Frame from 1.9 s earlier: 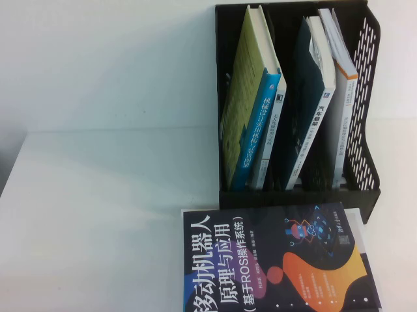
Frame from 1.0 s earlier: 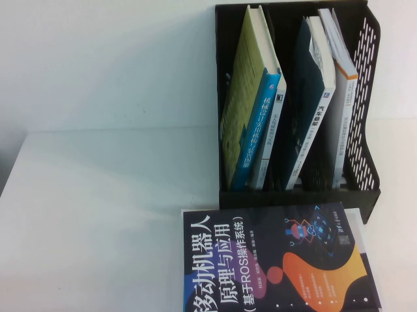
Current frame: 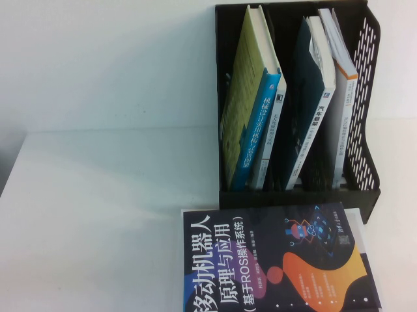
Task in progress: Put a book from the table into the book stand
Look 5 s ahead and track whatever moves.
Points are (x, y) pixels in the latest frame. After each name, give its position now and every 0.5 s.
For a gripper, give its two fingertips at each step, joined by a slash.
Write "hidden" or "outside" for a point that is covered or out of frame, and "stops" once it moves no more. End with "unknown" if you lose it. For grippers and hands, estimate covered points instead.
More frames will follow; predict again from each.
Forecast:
dark robotics book with orange pattern: (272, 262) (272, 262) (272, 262) (272, 262) (272, 262) (272, 262) (272, 262) (254, 259) (246, 258) stops
robot's left gripper: outside outside outside outside (38, 223)/(38, 223) (127, 202)/(127, 202) (147, 216)/(157, 205) (145, 207)/(156, 189) (118, 220)/(126, 186) (123, 232)/(132, 197) (146, 245)/(156, 208)
robot's right gripper: outside outside outside outside outside outside (383, 258)/(384, 258) (350, 254)/(351, 254) (330, 239)/(330, 239) (322, 210)/(322, 210) (339, 213)/(339, 213)

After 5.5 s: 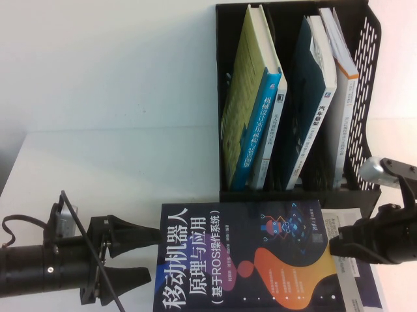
dark robotics book with orange pattern: (245, 257) (245, 257) (244, 257) (225, 258) (210, 257) (204, 249) (192, 235) (182, 170) (271, 79) (329, 63) (326, 65)
dark teal book with white spine: (308, 101) (308, 101) (308, 101) (308, 101) (308, 101) (308, 101) (308, 101) (308, 101) (308, 101) (297, 101) (288, 100)
white book with orange stripe: (339, 97) (339, 97) (339, 97) (339, 97) (339, 97) (339, 97) (339, 97) (339, 97) (339, 97) (327, 101) (318, 104)
robot's left gripper: (149, 247)/(157, 209) (150, 245)/(159, 210) (150, 242)/(158, 207) (170, 250)/(181, 218) (168, 251)/(181, 221) (172, 252)/(178, 237) (169, 228)/(175, 213) (144, 140)/(148, 135) (215, 7)/outside outside outside
robot's right gripper: (335, 226)/(335, 226) (339, 224)/(339, 224) (335, 229)/(335, 229) (327, 218)/(327, 218) (294, 226)/(294, 226) (307, 183)/(307, 183) (387, 97)/(387, 97) outside outside outside outside

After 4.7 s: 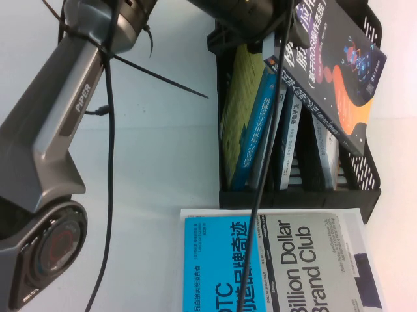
dark robotics book with orange pattern: (327, 68) (325, 62) (327, 61) (332, 66) (337, 75) (339, 73) (335, 74) (336, 83) (342, 85) (342, 97) (342, 106)
white book with orange stripe: (319, 104) (317, 104) (317, 104) (321, 103) (326, 100) (329, 99) (324, 101) (322, 101) (325, 100) stops
robot's left gripper: (301, 7)/(309, 1) outside outside outside (326, 5)/outside outside (325, 8)/(334, 5) (325, 24)/(333, 21) (342, 24)/(351, 21) (338, 24)/(371, 13) outside
robot's right gripper: outside outside outside outside (371, 40)/(371, 40) (359, 45)/(359, 45) outside outside outside outside outside

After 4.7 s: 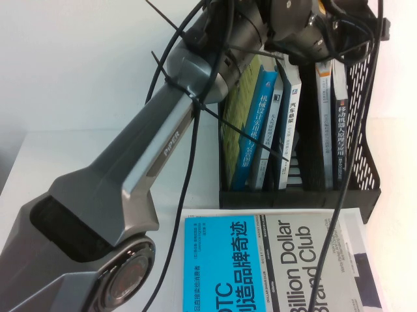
robot's left gripper: (335, 17)/(370, 8) outside outside (96, 40)/(97, 40) (113, 144)/(113, 144) (115, 141)/(115, 141) (113, 159)/(113, 160) outside outside outside outside

